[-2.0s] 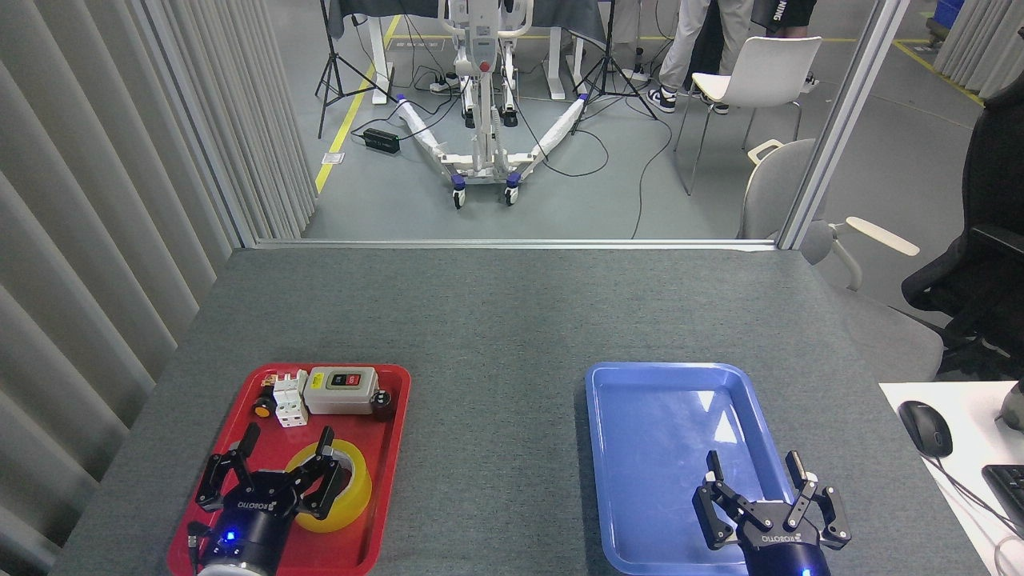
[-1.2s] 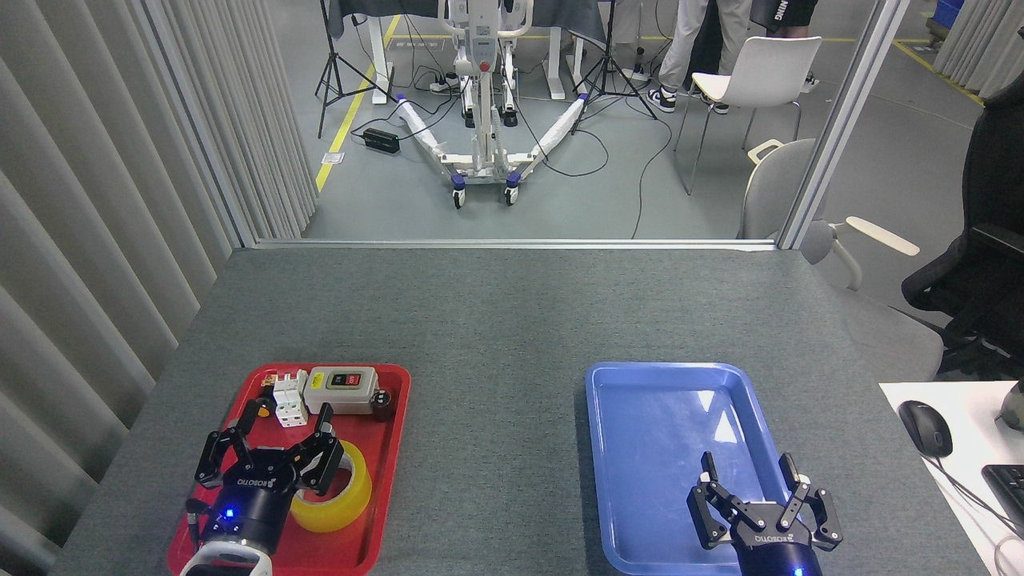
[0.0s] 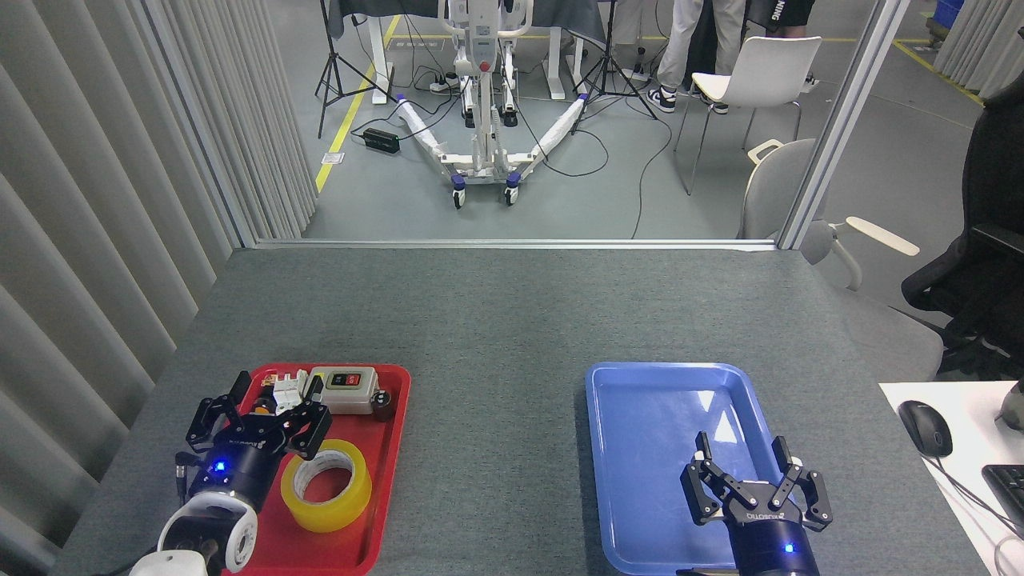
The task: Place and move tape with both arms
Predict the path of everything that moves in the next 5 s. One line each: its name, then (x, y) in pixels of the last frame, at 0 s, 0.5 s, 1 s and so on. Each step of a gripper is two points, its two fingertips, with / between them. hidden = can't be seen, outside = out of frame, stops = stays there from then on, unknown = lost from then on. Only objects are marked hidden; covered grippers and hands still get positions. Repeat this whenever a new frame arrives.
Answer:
yellow tape roll: (326, 485) (326, 485) (326, 485) (326, 485) (326, 485) (325, 486) (321, 483) (328, 429) (352, 416) (408, 485) (447, 526)
robot's left gripper: (250, 371)/(316, 375) (252, 410)/(314, 412) (260, 440)/(320, 441) (262, 451)/(321, 452) (263, 478)/(322, 480) (276, 485)/(314, 486) (297, 488)/(297, 488) (315, 414)/(315, 414) (341, 404)/(341, 404) (428, 492)/(428, 492) (465, 526)/(465, 526)
robot's right gripper: (774, 437)/(702, 434) (754, 439)/(683, 438) (752, 437)/(682, 437) (751, 444)/(681, 444) (753, 449)/(683, 448) (753, 446)/(683, 446) (750, 446)/(679, 446) (747, 442)/(677, 443) (741, 430)/(672, 432) (674, 444)/(631, 476) (601, 462)/(565, 519)

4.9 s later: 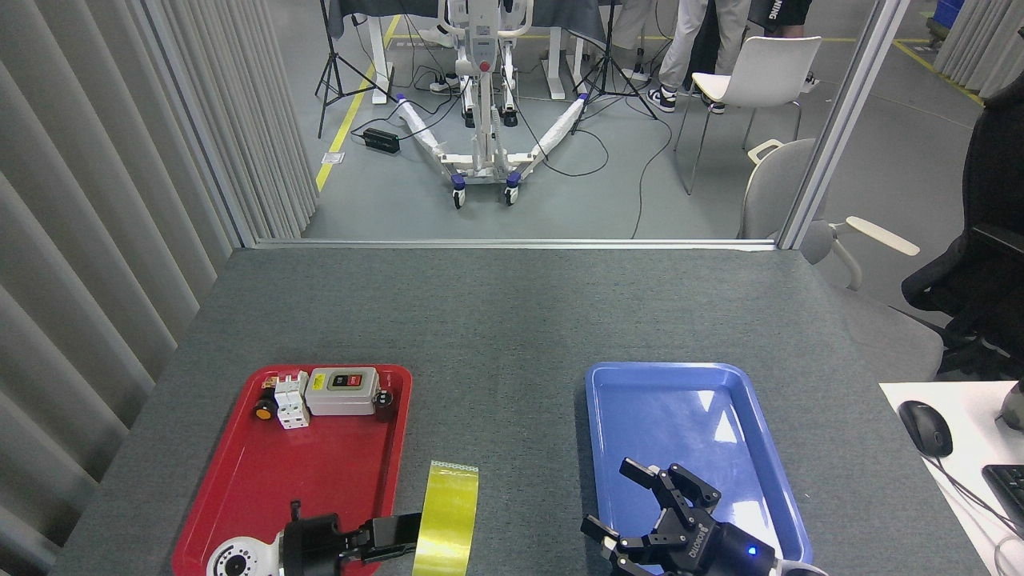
yellow tape roll: (446, 523) (448, 536) (438, 536) (429, 535) (427, 533) (425, 529) (418, 527) (412, 525) (413, 531) (420, 534) (491, 479)
robot's left gripper: (461, 521)/(461, 521) (462, 535)/(462, 535) (460, 538)/(460, 538) (457, 538)/(457, 538) (456, 537)/(456, 537) (452, 532)/(452, 532) (447, 529)/(447, 529) (433, 528)/(425, 519) (421, 505)/(410, 498) (408, 486)/(403, 477) (304, 419)/(345, 399)
robot's right gripper: (619, 466)/(584, 520) (551, 457)/(516, 521) (502, 471)/(471, 533) (461, 467)/(430, 524) (443, 464)/(419, 509) (438, 472)/(421, 505) (434, 478)/(424, 497) (432, 479)/(423, 495) (432, 482)/(424, 498) (434, 488)/(427, 503) (503, 446)/(497, 454)

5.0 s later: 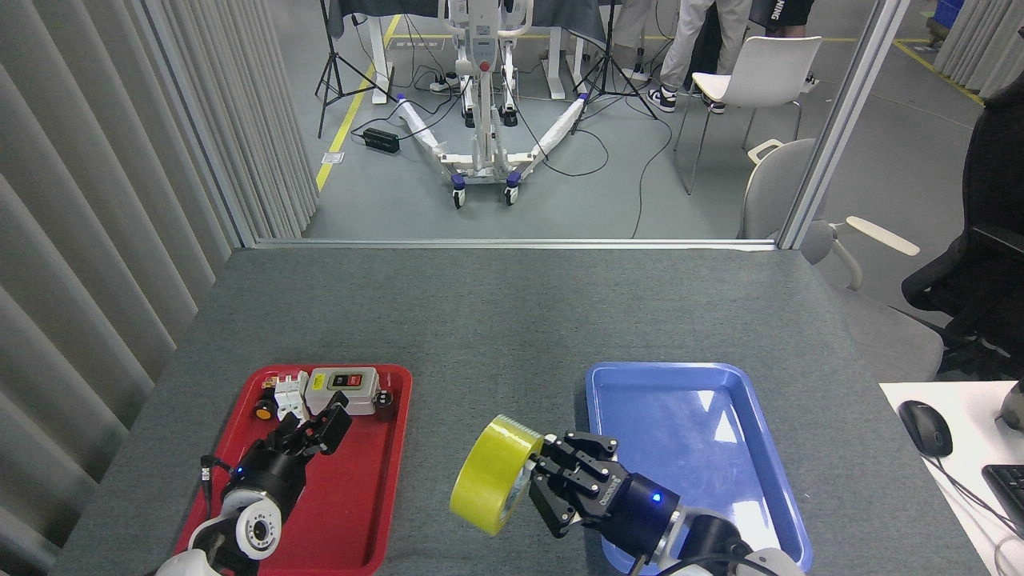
yellow tape roll: (496, 475) (604, 431) (671, 447) (684, 451) stops
robot's left gripper: (295, 417)/(341, 396) (271, 409)/(327, 390) (267, 405)/(327, 396) (304, 414)/(362, 411) (301, 421)/(360, 416) (288, 422)/(347, 415) (271, 418)/(337, 416) stops
robot's right gripper: (514, 438)/(508, 446) (639, 400)/(629, 401) (703, 452)/(694, 452) (724, 453)/(715, 452) (717, 457)/(699, 455) (727, 446)/(690, 441) (762, 407)/(704, 403) (794, 393)/(726, 395) (811, 450)/(735, 449) (810, 456)/(737, 453) (796, 453)/(725, 451)

